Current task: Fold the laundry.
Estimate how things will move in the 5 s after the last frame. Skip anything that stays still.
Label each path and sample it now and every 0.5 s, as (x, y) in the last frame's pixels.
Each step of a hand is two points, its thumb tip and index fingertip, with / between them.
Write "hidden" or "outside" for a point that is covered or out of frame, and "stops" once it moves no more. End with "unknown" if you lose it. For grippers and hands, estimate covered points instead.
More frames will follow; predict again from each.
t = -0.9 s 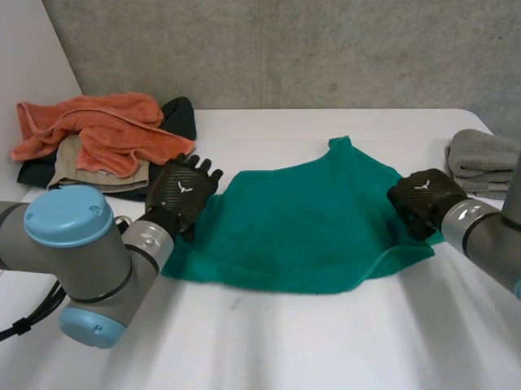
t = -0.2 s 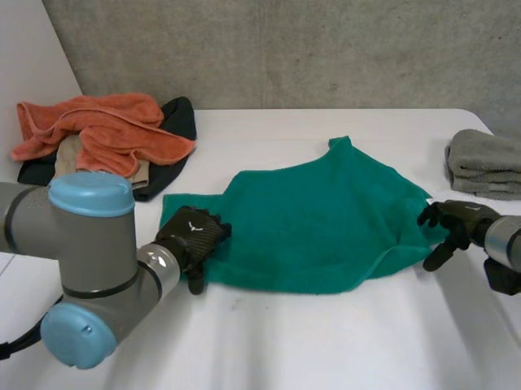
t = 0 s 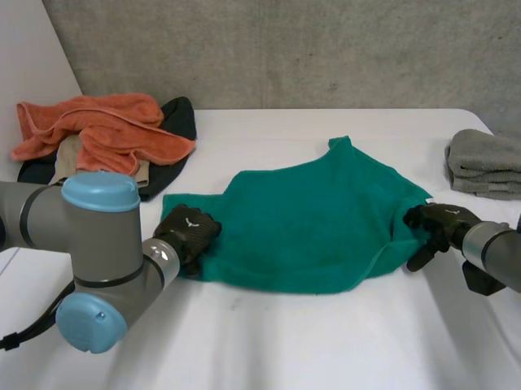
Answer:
green towel: (300, 226) (293, 203) (273, 219) (273, 220) (273, 221) (280, 225) (290, 231) (287, 229) (280, 224) (289, 237) (304, 255)
left black-gloved robot hand: (193, 272)/(215, 240) (160, 184)/(173, 172) (132, 205)/(140, 195) (138, 218)/(147, 204) (150, 224)/(159, 209) (156, 211)/(164, 197) (145, 194)/(153, 181) (134, 189)/(142, 177) (129, 187)/(137, 176) (137, 220)/(147, 206) (149, 260)/(161, 243)
right black-gloved robot hand: (411, 267)/(409, 226) (472, 169)/(463, 154) (378, 217)/(367, 202) (381, 229)/(371, 213) (382, 237)/(372, 220) (395, 241)/(391, 214) (409, 268)/(404, 225) (407, 286)/(391, 243) (410, 261)/(397, 234) (454, 250)/(442, 235) (509, 252)/(494, 238)

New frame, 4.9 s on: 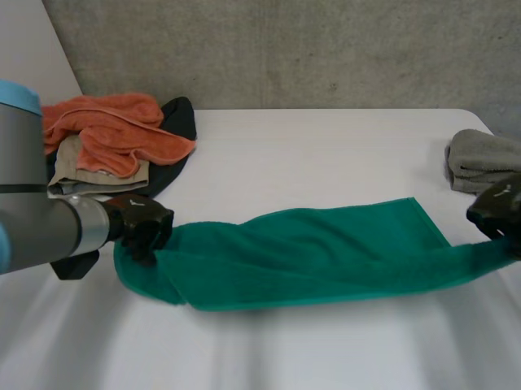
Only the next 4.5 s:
green towel: (305, 258) (300, 240) (295, 222) (292, 212) (301, 210) (308, 206) (309, 207) (315, 151) (313, 132) (297, 188)
left black-gloved robot hand: (148, 262)/(160, 246) (151, 252)/(164, 230) (153, 242)/(168, 214) (154, 251)/(171, 221) (169, 255)/(185, 228) (183, 228)/(195, 210) (159, 218)/(171, 205) (124, 116)/(135, 104) (111, 88)/(122, 77) (133, 205)/(142, 195)
right black-gloved robot hand: (514, 253)/(499, 240) (489, 245)/(475, 229) (463, 237)/(451, 219) (445, 235)/(435, 215) (443, 238)/(433, 218) (440, 241)/(430, 220) (466, 247)/(454, 229) outside outside (446, 212)/(435, 197)

